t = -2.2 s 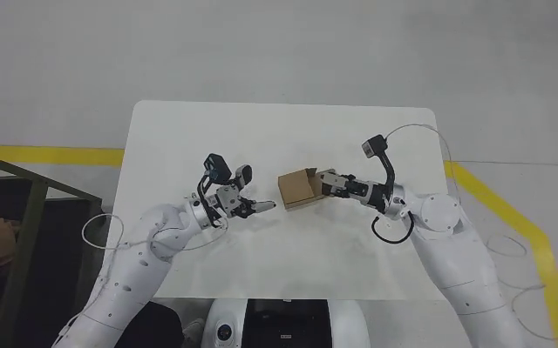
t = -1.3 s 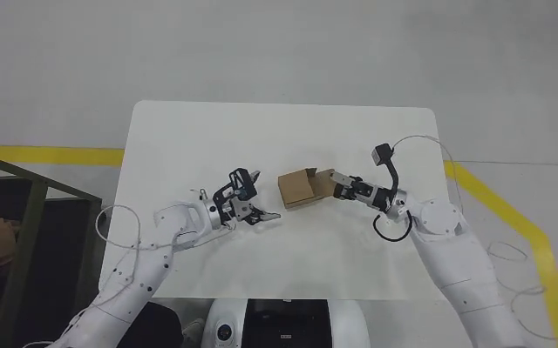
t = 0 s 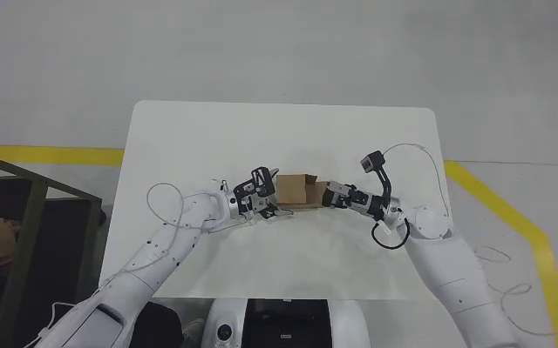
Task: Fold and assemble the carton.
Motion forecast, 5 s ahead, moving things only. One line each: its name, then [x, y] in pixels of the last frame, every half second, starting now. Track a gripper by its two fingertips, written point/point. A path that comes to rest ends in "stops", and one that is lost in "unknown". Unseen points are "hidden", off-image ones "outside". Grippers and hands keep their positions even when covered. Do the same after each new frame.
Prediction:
robot's left gripper: [277, 170]/[292, 215] [277, 168]/[289, 214] [282, 171]/[292, 214] [283, 172]/[292, 209] [282, 173]/[291, 210] [283, 173]/[292, 211] [283, 173]/[292, 210] [283, 173]/[292, 212] [286, 175]/[294, 213] stops
robot's right gripper: [330, 184]/[320, 193] [340, 184]/[326, 193] [342, 184]/[327, 193] [335, 193]/[324, 203] [318, 200]/[318, 207] [319, 195]/[319, 195] [322, 208]/[322, 208] [323, 195]/[323, 195] [314, 194]/[314, 194] [303, 198]/[303, 198] [320, 191]/[320, 191]

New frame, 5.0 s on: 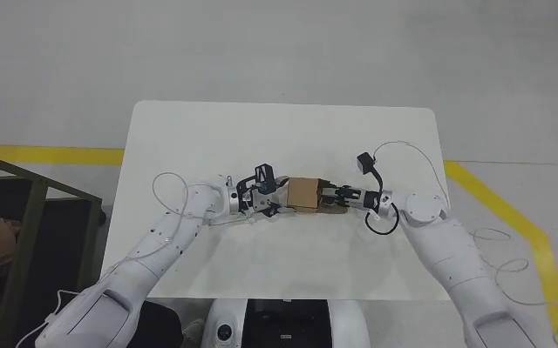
robot's left gripper: [287, 178]/[295, 213] [282, 168]/[293, 214] [291, 169]/[299, 216] [294, 173]/[301, 216] [293, 173]/[300, 214] [294, 173]/[300, 214] [294, 173]/[301, 213] [294, 173]/[301, 213] [289, 171]/[296, 211] [284, 170]/[292, 210] [285, 168]/[293, 209]
robot's right gripper: [320, 191]/[320, 191] [339, 181]/[339, 181] [343, 174]/[343, 174] [336, 170]/[336, 170] [324, 185]/[324, 185] [313, 190]/[313, 191] [304, 194]/[304, 194] [305, 190]/[305, 190] [329, 185]/[329, 185] [349, 194]/[349, 194] [339, 200]/[344, 208]

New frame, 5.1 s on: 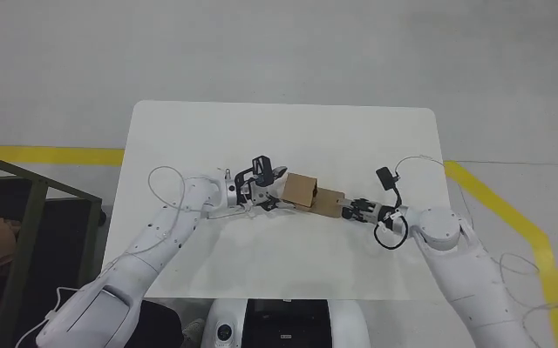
small brown cardboard carton: [308, 195] [306, 194] [306, 191] [302, 191] stops
robot's right gripper: [336, 200]/[342, 208] [331, 203]/[336, 207] [329, 197]/[330, 197] [321, 187]/[329, 198] [315, 181]/[318, 194] [315, 180]/[317, 194] [311, 191]/[312, 197] [311, 196]/[311, 198] stops

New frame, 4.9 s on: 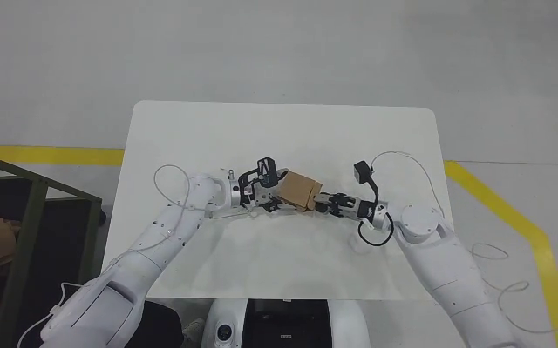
robot's left gripper: [287, 171]/[295, 211] [287, 172]/[295, 211] [288, 172]/[296, 212] [290, 173]/[297, 213] [289, 173]/[296, 212] [290, 173]/[296, 212] [290, 172]/[297, 211] [290, 173]/[297, 212] [283, 166]/[292, 210] [255, 143]/[273, 185] [219, 127]/[250, 155]
robot's right gripper: [313, 197]/[314, 199] [315, 196]/[316, 199] [312, 195]/[313, 198] [310, 191]/[313, 196] [316, 190]/[319, 195] [323, 190]/[325, 192] [316, 193]/[317, 193] [312, 190]/[312, 190] [328, 185]/[328, 186] [344, 158]/[345, 161] [369, 126]/[384, 134]

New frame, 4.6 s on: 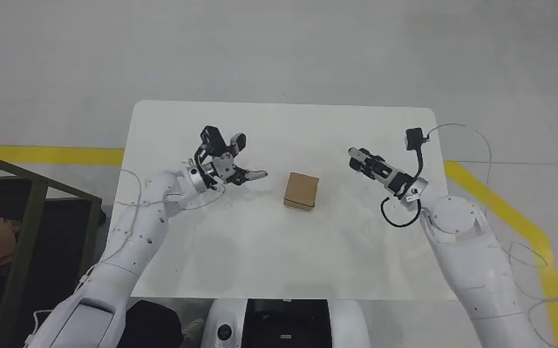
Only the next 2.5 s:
robot's left gripper: [245, 137]/[267, 176] [216, 128]/[247, 154] [186, 117]/[221, 137] [164, 108]/[202, 126] stops
robot's right gripper: [349, 149]/[352, 155] [368, 124]/[388, 129] [366, 112]/[401, 112] [377, 106]/[413, 110] stops

